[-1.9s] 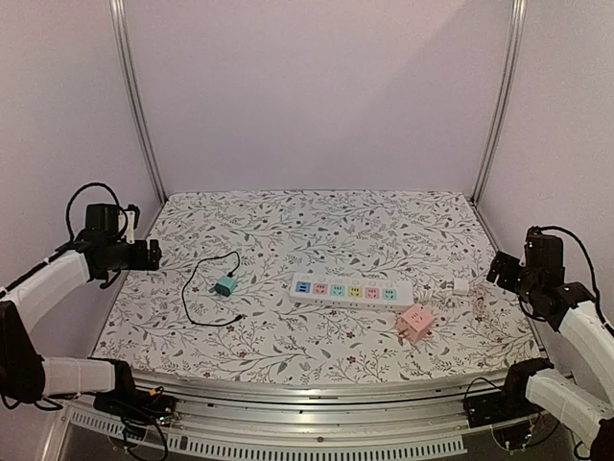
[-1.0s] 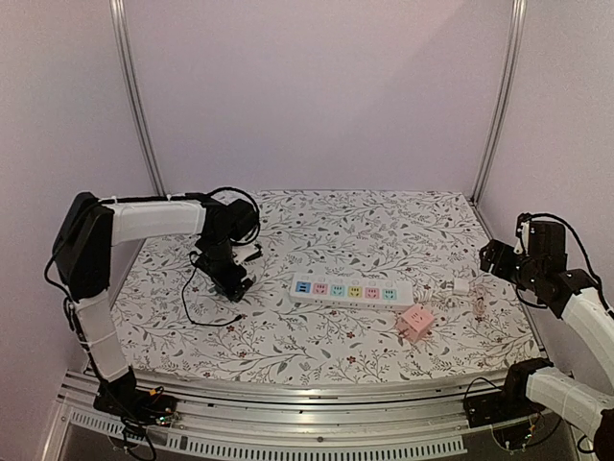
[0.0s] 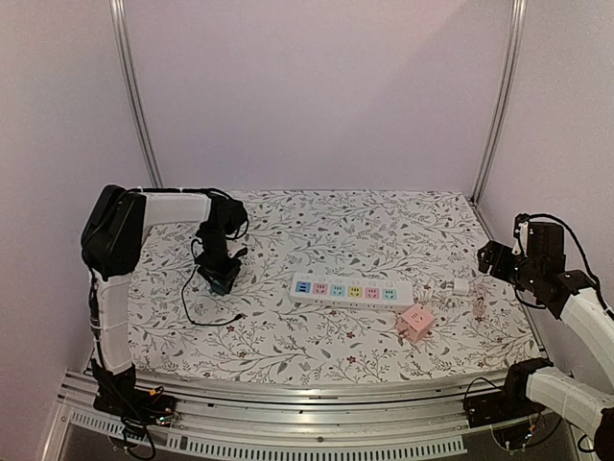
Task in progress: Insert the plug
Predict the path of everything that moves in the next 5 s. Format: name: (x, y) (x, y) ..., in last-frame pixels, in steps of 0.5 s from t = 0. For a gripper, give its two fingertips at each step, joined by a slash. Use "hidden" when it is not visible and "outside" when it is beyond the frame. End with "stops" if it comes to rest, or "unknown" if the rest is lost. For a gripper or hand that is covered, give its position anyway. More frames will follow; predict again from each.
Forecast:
teal charger with black cable: (224, 284) hidden hidden hidden hidden (319, 234) (410, 86) (358, 233) (355, 267) (358, 265) (351, 265)
robot's left gripper: (214, 285)/(228, 292) (234, 272)/(244, 282) (293, 239)/(298, 257) (297, 237)/(304, 255) (296, 233)/(303, 250) (288, 214)/(306, 253) (241, 186)/(263, 219) (266, 256)/(273, 287) (294, 263)/(294, 292) (306, 270)/(303, 298) (300, 290)/(298, 317)
robot's right gripper: (480, 252)/(509, 263) (467, 227)/(487, 239) (355, 228)/(368, 237) (309, 234)/(320, 244) (294, 231)/(298, 236) (309, 231)/(314, 236) (411, 69)/(419, 72) (351, 232)/(356, 229) (342, 271)/(346, 266) (351, 265)/(355, 260) (354, 267)/(357, 261)

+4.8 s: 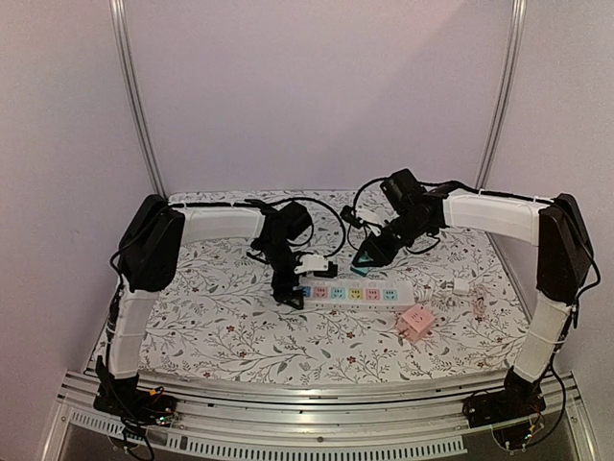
teal charger with black cable: (363, 264) (333, 266) (321, 284) (318, 288) (318, 288) (319, 288) (322, 289) (324, 291) (324, 292) (321, 292) (319, 296)
robot's left gripper: (303, 283)/(301, 309) (291, 271)/(291, 299) (247, 261)/(253, 286) (241, 255)/(250, 279) stops
robot's right gripper: (355, 264)/(359, 258) (333, 274)/(335, 267) (314, 290)/(314, 282) (312, 298)/(311, 289) (313, 292)/(312, 283) (315, 293)/(313, 285) (319, 295)/(318, 286) (322, 299)/(321, 291) (322, 303)/(321, 295) (319, 304)/(319, 296) (314, 308)/(316, 292)

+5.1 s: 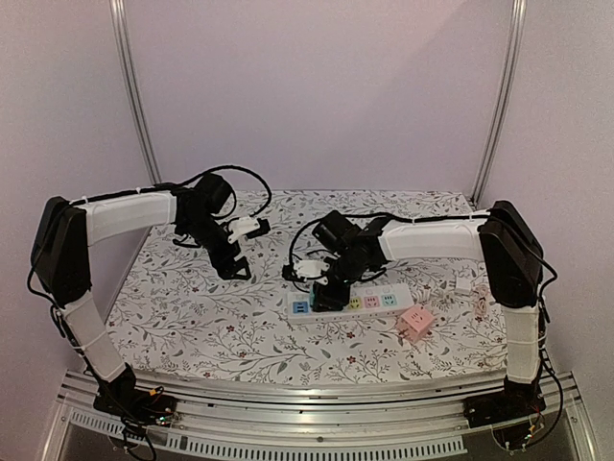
white charger with pink cable: (463, 286) (463, 286) (463, 286) (463, 286) (463, 286) (463, 286) hidden hidden (418, 190) (350, 201) (316, 194)
robot's left gripper: (239, 253)/(249, 278) (237, 249)/(248, 274) (235, 245)/(246, 271) (235, 245)/(246, 271) (234, 248)/(245, 273) (234, 249)/(245, 274) (234, 249)/(245, 274) (234, 249)/(245, 274) (234, 234)/(245, 259) (244, 152)/(262, 179) (286, 169)/(308, 195)
robot's right gripper: (315, 311)/(318, 291) (308, 282)/(314, 247) (438, 215)/(475, 214) (475, 252)/(503, 273) (463, 262)/(476, 291) (458, 268)/(468, 297) (456, 271)/(463, 296) (464, 277)/(469, 290) (449, 223)/(461, 233) (351, 203)/(365, 192) (303, 208)/(318, 194)

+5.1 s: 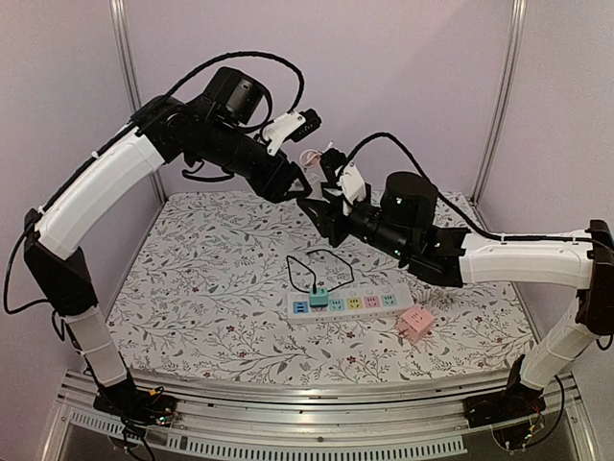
white charger with pink cable: (313, 190) (313, 189) (304, 197) (308, 209) (311, 210) (286, 246) (236, 310) (160, 343) (160, 343) hidden hidden
robot's left gripper: (294, 177)/(309, 193) (309, 185)/(313, 190) (300, 192)/(304, 200) (307, 205)/(308, 214) (310, 205)/(311, 214) (309, 210)/(310, 220) (290, 192)/(299, 222) (186, 243)/(193, 273) (147, 315)/(152, 347) (154, 322)/(163, 353) (155, 335)/(159, 345)
robot's right gripper: (300, 200)/(315, 187) (302, 199)/(317, 188) (334, 205)/(356, 174) (330, 210)/(338, 180) (317, 226)/(317, 211) (316, 220)/(316, 213) (322, 208)/(322, 208) (313, 207)/(314, 203) (305, 227)/(315, 206) (306, 234)/(317, 213) (306, 233)/(318, 213)

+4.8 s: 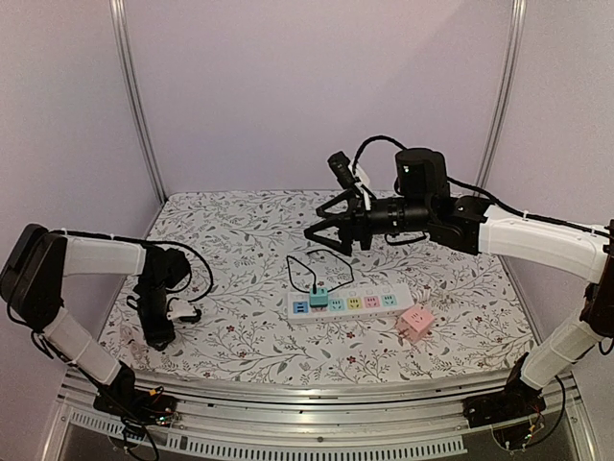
white charger with pink cable: hidden hidden hidden hidden hidden hidden (339, 186) (346, 150) (348, 121) (307, 122) (283, 133)
robot's left gripper: (153, 330)/(160, 350) (172, 299)/(177, 312) (243, 209)/(240, 232) (312, 203)/(309, 226) (317, 196)/(319, 221) (310, 200)/(312, 229) (292, 173)/(304, 231) (210, 122)/(232, 159) (259, 167)/(271, 183) (259, 148)/(254, 170) (272, 146)/(264, 170)
robot's right gripper: (306, 234)/(317, 213) (316, 218)/(333, 205) (345, 187)/(363, 185) (322, 206)/(336, 206) (310, 210)/(319, 211) (309, 214)/(314, 214) (339, 197)/(343, 196) (350, 159)/(353, 153) (354, 128)/(359, 121) (306, 137)/(311, 131) (288, 141)/(291, 133)

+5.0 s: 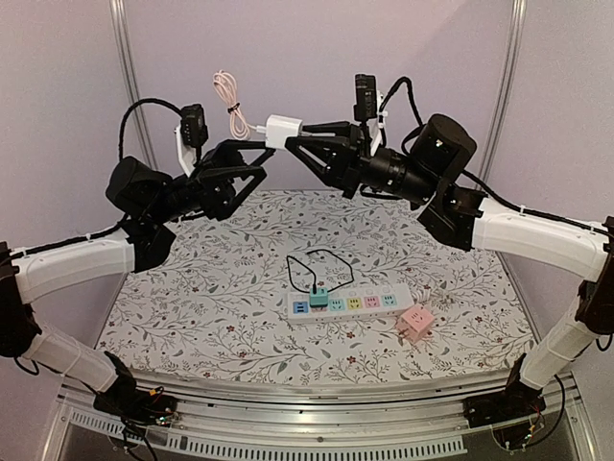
white charger with pink cable: (283, 133) (276, 138) (272, 142) (273, 160) (277, 209) (274, 225) (272, 232) (276, 220) (271, 172) stops
robot's left gripper: (272, 146)/(264, 170) (273, 142)/(267, 159) (271, 144)/(268, 154) (266, 161)/(266, 169) (271, 214)/(271, 226) (275, 235)/(274, 249) (275, 232)/(274, 246) (263, 209)/(268, 249) (267, 177)/(269, 208) (272, 176)/(271, 194) (272, 179)/(270, 194)
robot's right gripper: (288, 141)/(291, 133) (281, 148)/(283, 139) (280, 150)/(282, 141) (300, 176)/(315, 144) (307, 217)/(320, 183) (285, 249)/(290, 216) (278, 241)/(279, 235) (278, 231)/(280, 221) (270, 175)/(273, 163) (268, 178)/(271, 166) (270, 184)/(272, 173)

